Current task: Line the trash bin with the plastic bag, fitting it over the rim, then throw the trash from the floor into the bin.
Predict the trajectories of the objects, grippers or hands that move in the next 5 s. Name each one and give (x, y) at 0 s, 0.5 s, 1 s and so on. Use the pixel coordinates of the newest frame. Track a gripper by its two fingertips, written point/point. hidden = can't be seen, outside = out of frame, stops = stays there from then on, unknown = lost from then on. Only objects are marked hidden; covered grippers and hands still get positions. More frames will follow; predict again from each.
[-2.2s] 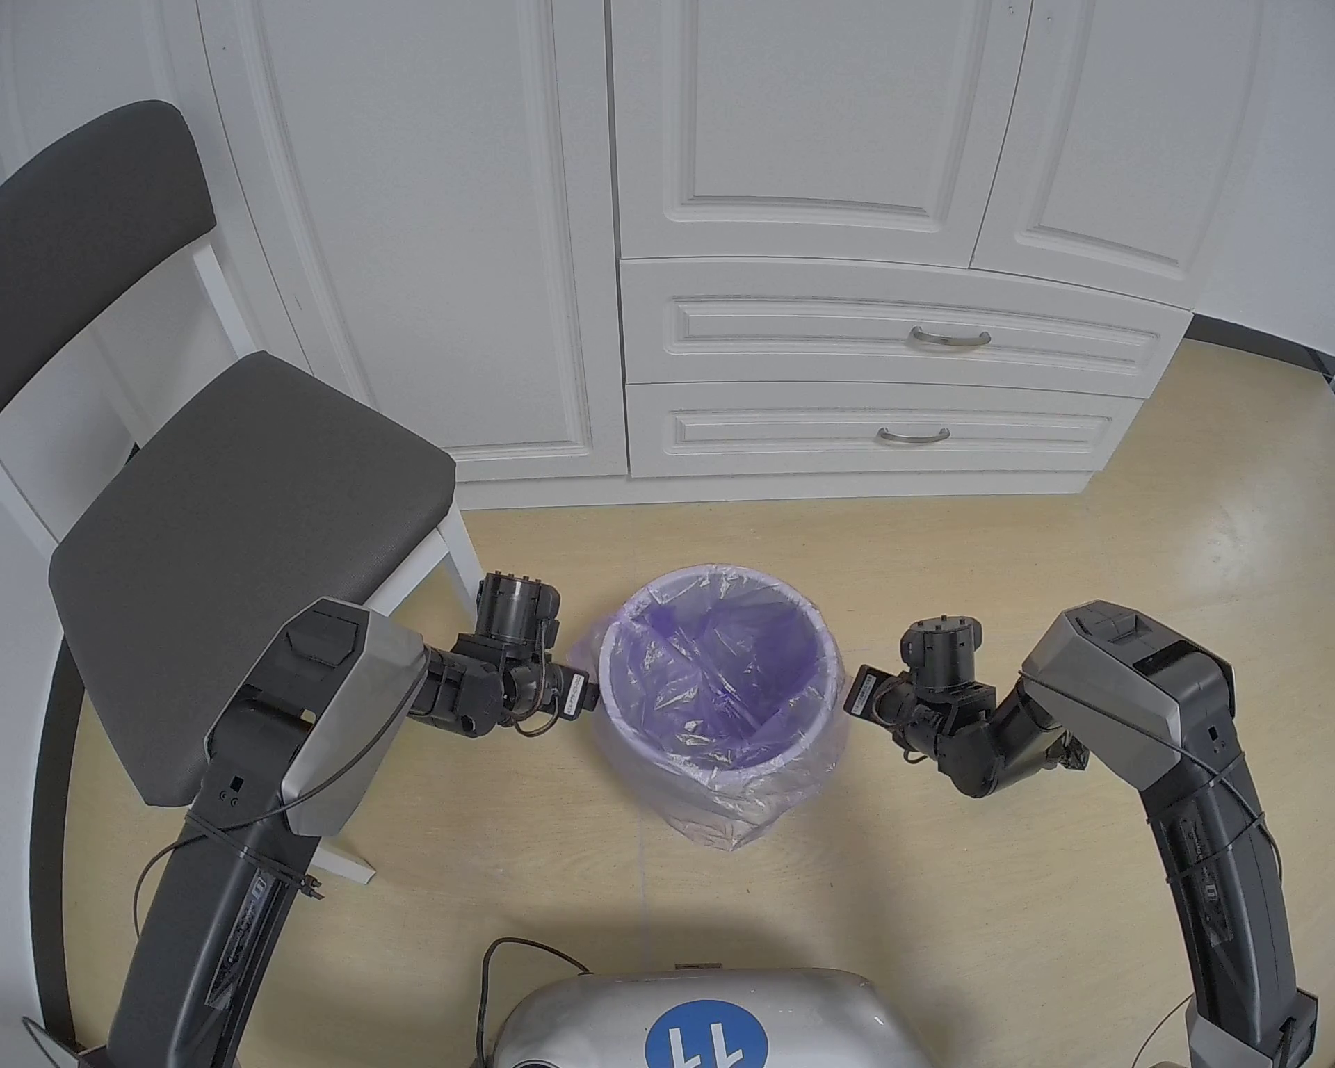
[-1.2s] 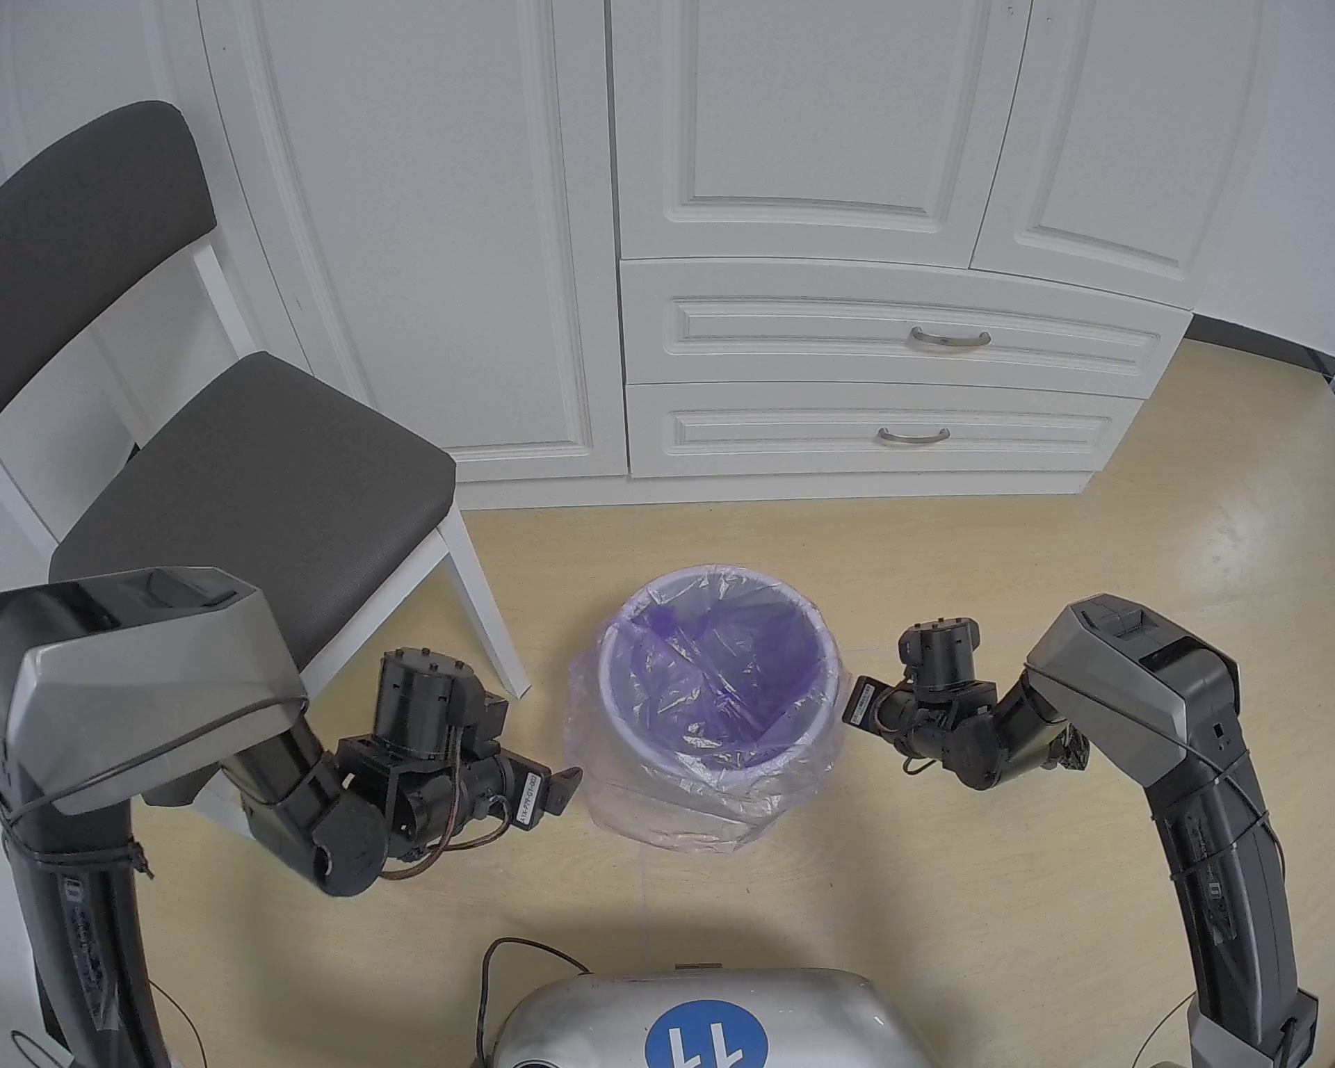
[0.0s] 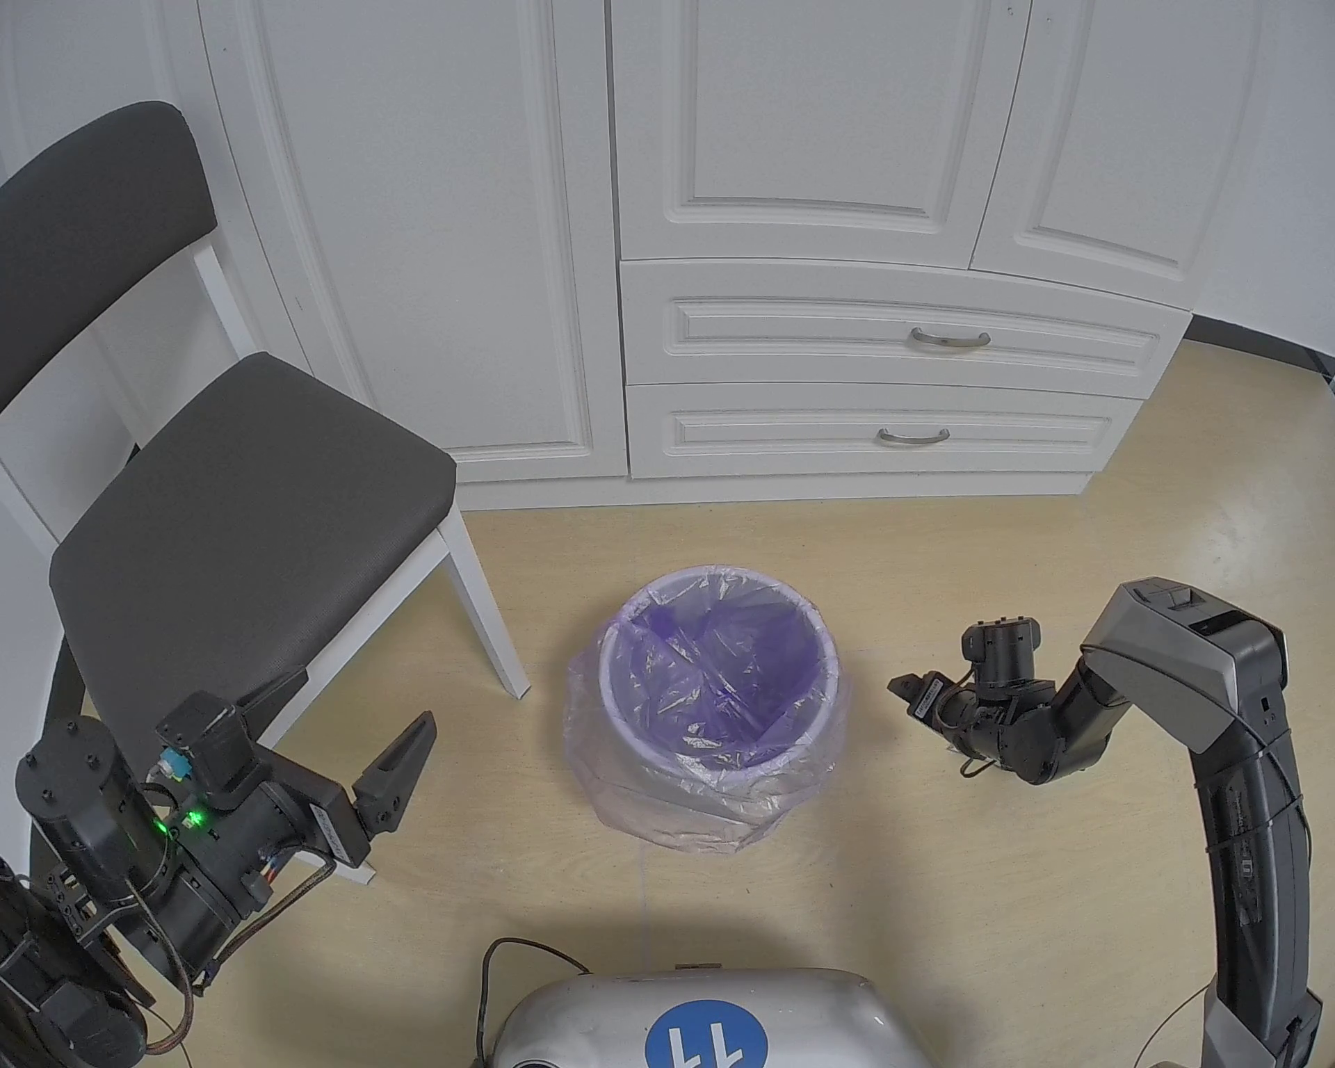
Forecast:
white paper wrapper: hidden (997, 734) (997, 734) (997, 734) (997, 734) (999, 738) (1003, 748) (1007, 748) (1015, 739) (1040, 685) (1089, 555)
crumpled black plastic: (1047, 741) (1047, 741) (1047, 741) (1047, 741) (1047, 741) (1040, 754) (1037, 774) (1039, 776) (1040, 767) (1055, 718) (1106, 591)
robot's left gripper: (305, 679)/(426, 724) (265, 652)/(391, 698) (256, 660)/(381, 705) (254, 659)/(379, 704) (249, 656)/(374, 699) (251, 656)/(375, 699) (254, 658)/(378, 702) (257, 662)/(381, 706) (256, 661)/(380, 704) (255, 657)/(379, 701) (235, 637)/(361, 685)
robot's right gripper: (895, 686)/(955, 725) (941, 720)/(1017, 721) (1034, 675)/(1103, 682) (1043, 699)/(1106, 715) (1020, 673)/(1078, 702) (992, 702)/(1051, 728) (991, 738)/(1052, 757) (996, 739)/(1056, 760) (1025, 756)/(1032, 758) (1050, 690)/(1055, 692) (1096, 581)/(1101, 583)

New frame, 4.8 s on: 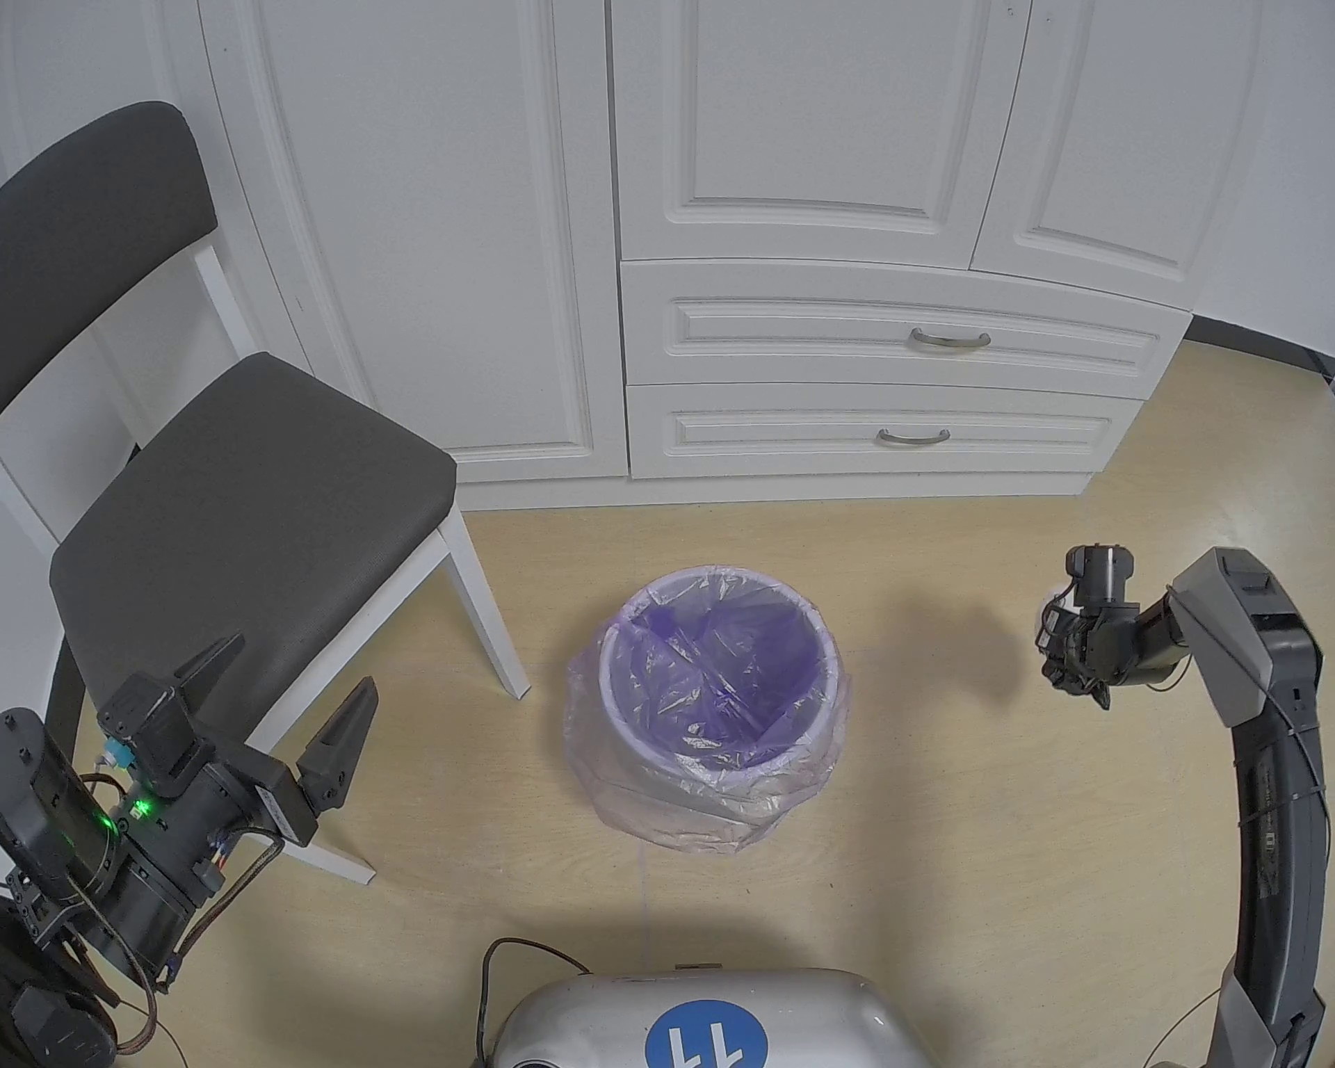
white paper wrapper: (1064, 620) (1128, 457) (1111, 336) (1016, 292) (896, 370) (786, 488) (753, 540) (757, 546) (755, 545) (727, 583) (713, 617)
crumpled black plastic: (1076, 665) (1149, 481) (1142, 353) (1057, 313) (941, 386) (828, 505) (785, 577) (777, 607) (766, 628) (742, 674) (740, 701)
robot's left gripper: (241, 643)/(367, 690) (233, 635)/(360, 685) (232, 634)/(359, 684) (233, 636)/(360, 684) (238, 641)/(365, 690) (242, 643)/(369, 693) (241, 643)/(368, 692) (248, 652)/(374, 700) (259, 662)/(384, 710) stops
robot's right gripper: (1073, 634)/(1078, 636) (1143, 473)/(1149, 475) (1145, 351)/(1151, 353) (1029, 294)/(1037, 297) (900, 382)/(909, 383) (786, 513)/(794, 513) (748, 559)/(755, 561) (766, 597)/(770, 603) (766, 562)/(770, 569) (732, 598)/(737, 603) (720, 657)/(726, 662)

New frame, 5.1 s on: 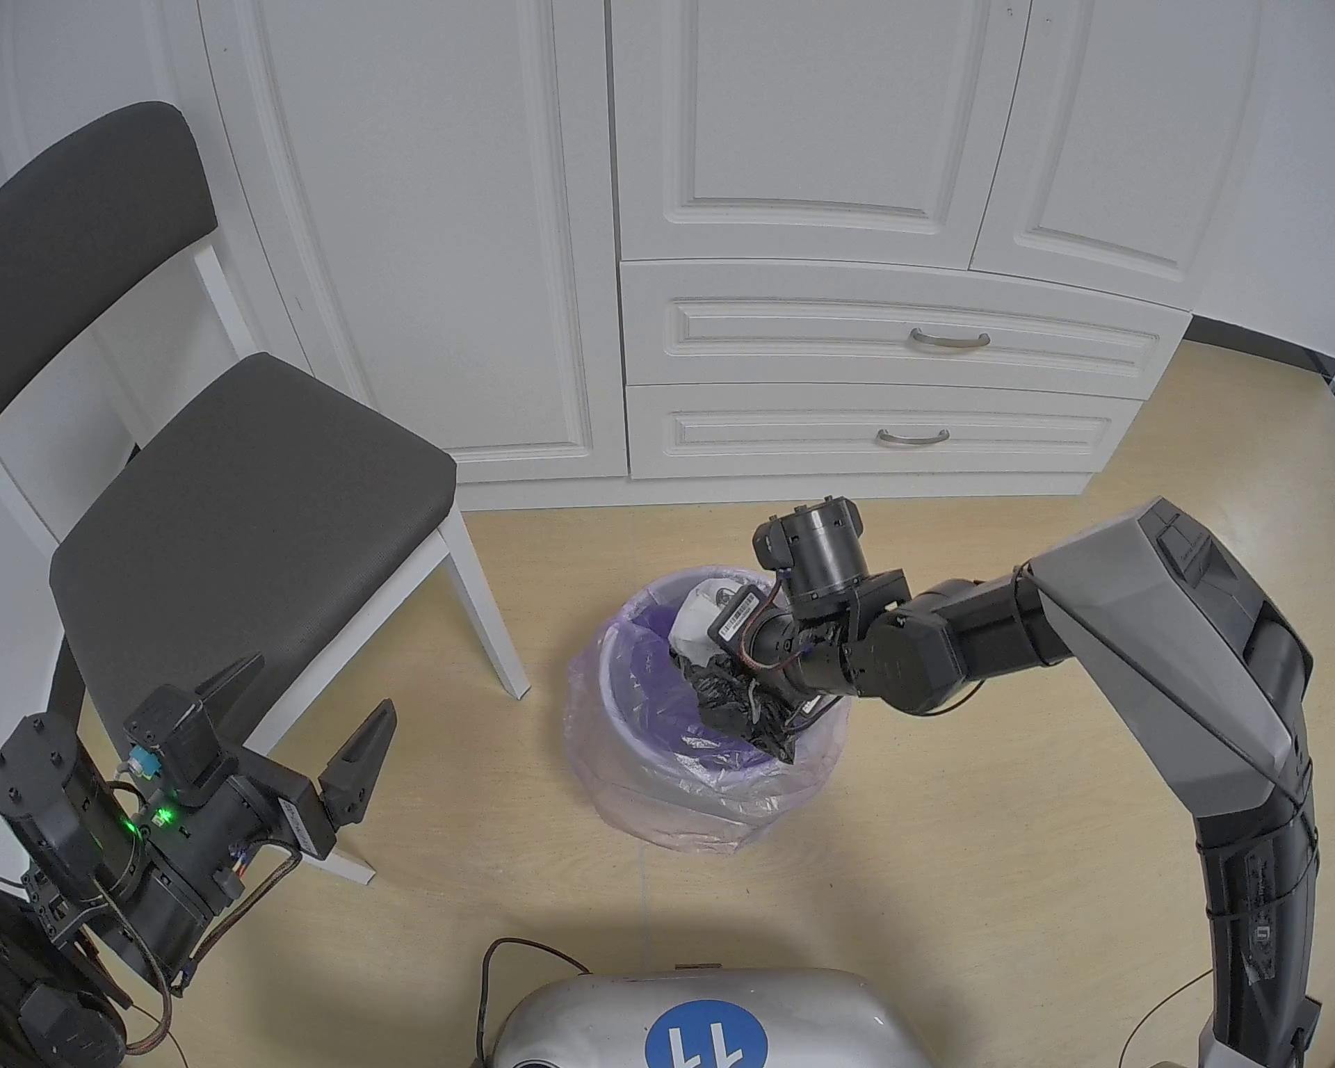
white paper wrapper: (711, 624) (722, 676) (727, 695) (725, 665) (721, 663) (716, 680) (713, 690) (711, 690) (711, 690) hidden (711, 690)
crumpled black plastic: (741, 705) (746, 738) (747, 748) (742, 725) (743, 719) (748, 726) stops
robot's right gripper: (725, 650)/(731, 656) (750, 696)/(755, 701) (733, 699)/(738, 704) (736, 674)/(741, 679) (720, 656)/(761, 702) (710, 646)/(770, 713) (702, 633)/(764, 701) (678, 650)/(746, 714) (661, 650)/(732, 703) (654, 649)/(736, 685) (684, 587)/(787, 587)

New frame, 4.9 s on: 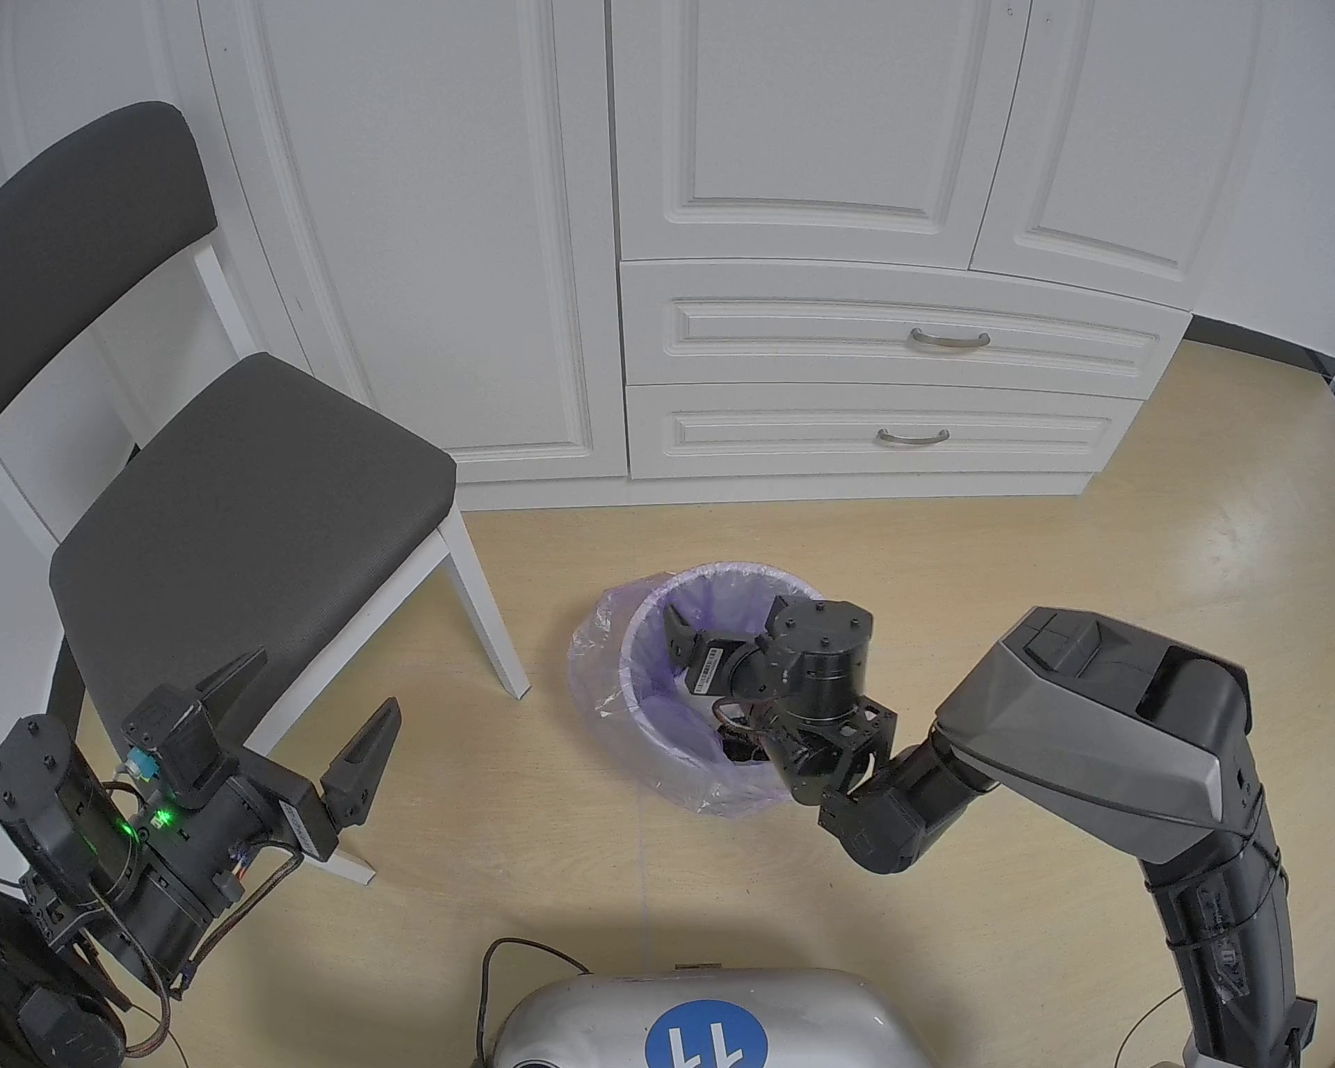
robot's left gripper: (264, 659)/(391, 710) (176, 607)/(302, 659) (33, 501)/(155, 533) outside/(67, 470) outside outside outside outside outside outside/(48, 859) (26, 882)/(109, 909)
robot's right gripper: (672, 605)/(770, 615) (768, 576)/(879, 544) (896, 529)/(1014, 495) (1041, 520)/(1150, 493) (1145, 566)/(1242, 543) (1332, 516)/outside outside outside outside outside outside

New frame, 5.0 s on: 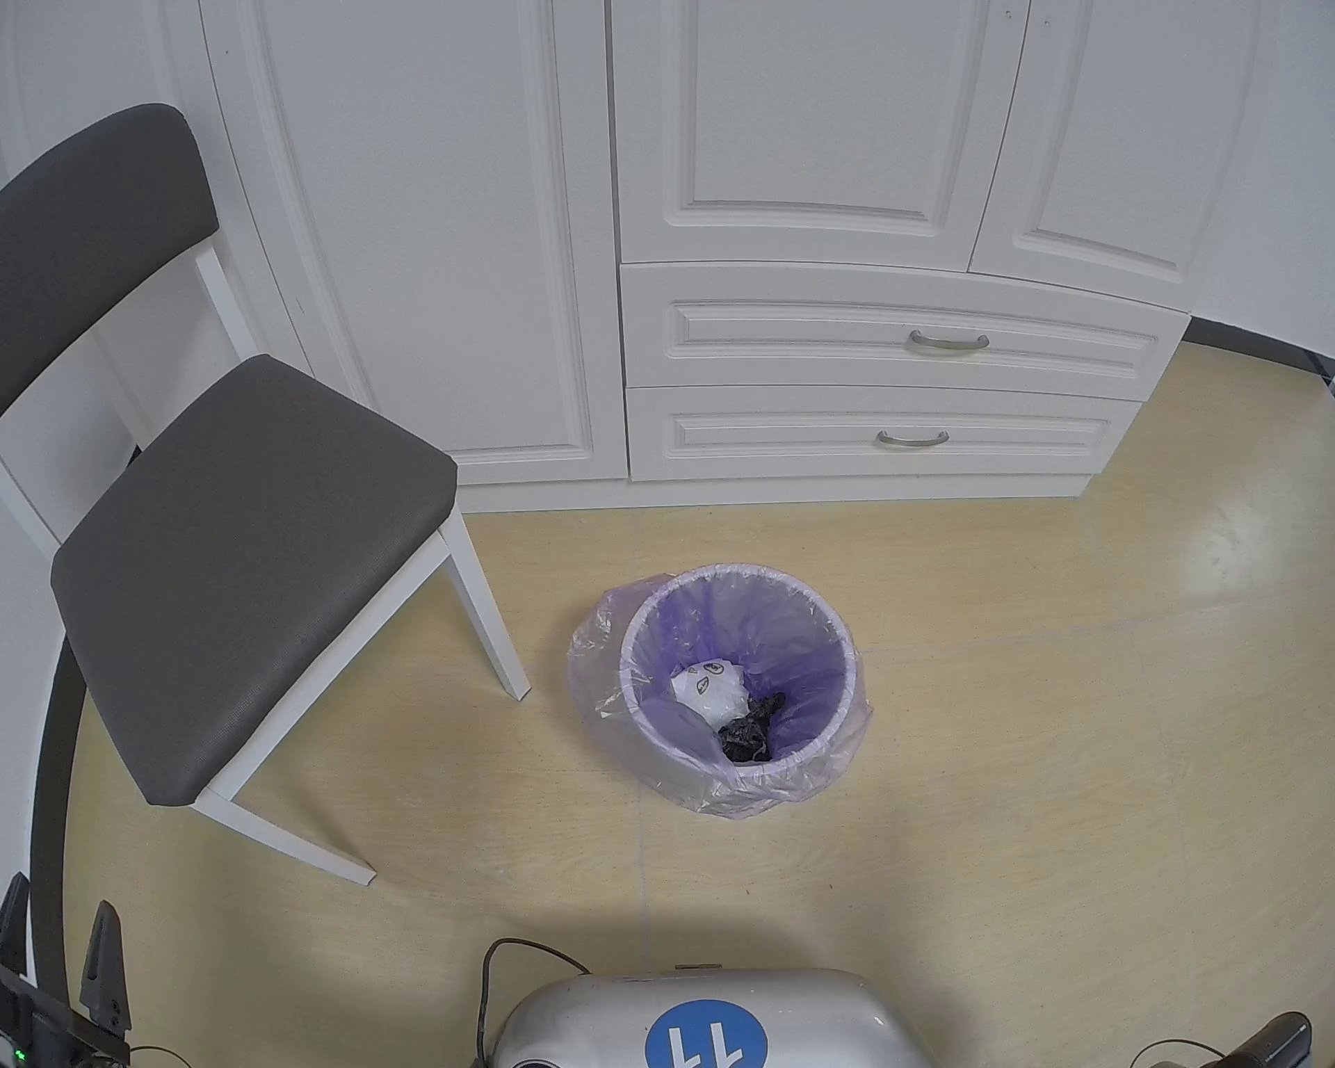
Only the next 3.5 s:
robot's left gripper: (26, 882)/(109, 909) (35, 890)/(116, 915) (43, 893)/(130, 926) (58, 900)/(151, 944) stops
robot's right gripper: outside outside outside (1303, 846)/outside (1238, 913)/(1314, 859) stops

